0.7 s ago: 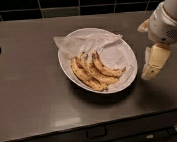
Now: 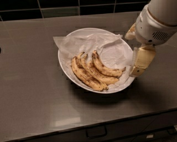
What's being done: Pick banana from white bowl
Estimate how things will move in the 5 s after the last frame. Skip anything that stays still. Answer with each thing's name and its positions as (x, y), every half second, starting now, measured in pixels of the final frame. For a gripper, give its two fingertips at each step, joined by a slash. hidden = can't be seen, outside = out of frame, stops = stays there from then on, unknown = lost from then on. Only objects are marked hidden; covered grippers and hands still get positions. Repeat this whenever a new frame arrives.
robot gripper: (132, 75)/(126, 37) (122, 76)/(116, 44) (117, 77)/(114, 47) (117, 77)/(115, 49) (115, 77)/(116, 52) (113, 78)/(114, 55) (111, 81)/(111, 59) (111, 82)/(112, 61) (111, 84)/(113, 62) stops

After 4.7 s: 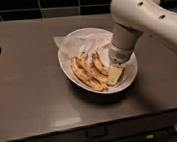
brown-spotted banana: (105, 68) (105, 68) (105, 68) (105, 68) (103, 67) (102, 66) (102, 67) (102, 67) (104, 67) (106, 66) (107, 65)
robot gripper: (111, 85)/(113, 63) (111, 84)/(113, 63) (111, 84)/(113, 64) (111, 83)/(112, 64) (111, 79)/(111, 64) (112, 76)/(110, 63) (112, 75)/(110, 62) (112, 74)/(111, 60) (114, 73)/(112, 58) (115, 72)/(113, 56) (116, 72)/(114, 54)

